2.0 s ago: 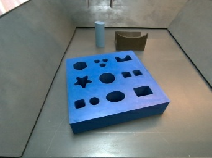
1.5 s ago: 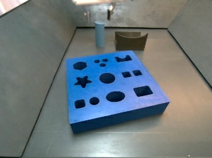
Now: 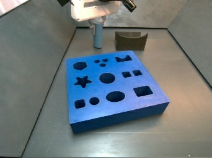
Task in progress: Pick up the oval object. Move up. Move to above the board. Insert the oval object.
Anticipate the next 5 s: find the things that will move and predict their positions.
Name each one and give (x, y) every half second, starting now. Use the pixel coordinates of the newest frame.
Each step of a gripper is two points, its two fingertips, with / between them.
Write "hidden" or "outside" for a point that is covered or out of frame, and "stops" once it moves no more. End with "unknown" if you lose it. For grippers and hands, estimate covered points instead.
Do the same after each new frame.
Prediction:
light blue oval peg: (98, 35) (98, 31) (98, 21) (97, 15) hidden hidden hidden hidden (96, 1) (96, 10) (96, 21)
gripper: (101, 33)/(94, 35) (102, 31)/(95, 33) (101, 19)/(94, 21) (101, 6)/(93, 8) outside outside outside outside outside outside (104, 7)/(91, 3)

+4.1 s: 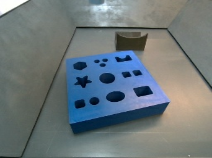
light blue oval peg: (96, 1) (96, 12) (96, 23) (98, 40) (106, 56) (111, 61) (114, 68) (118, 75) (117, 76) (116, 78) (115, 80)
gripper: outside outside (105, 14)/(91, 10) (107, 47)/(95, 39) (115, 61)/(106, 53) (122, 64)/(116, 55) (119, 74)/(115, 65) (123, 81)/(119, 71) (122, 84)/(118, 74) (123, 83)/(119, 73) (121, 86)/(118, 76)

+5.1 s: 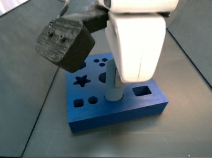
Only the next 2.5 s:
light blue oval peg: (115, 81) hidden hidden (106, 89) hidden hidden
blue board with shaped holes: (111, 88) (103, 90) (103, 90) (105, 89) (102, 89) (103, 90)
gripper: (121, 86)/(117, 77) (108, 97)/(106, 86) (108, 100)/(105, 89) (111, 99)/(107, 88) (107, 101)/(104, 89) (108, 104)/(104, 92)

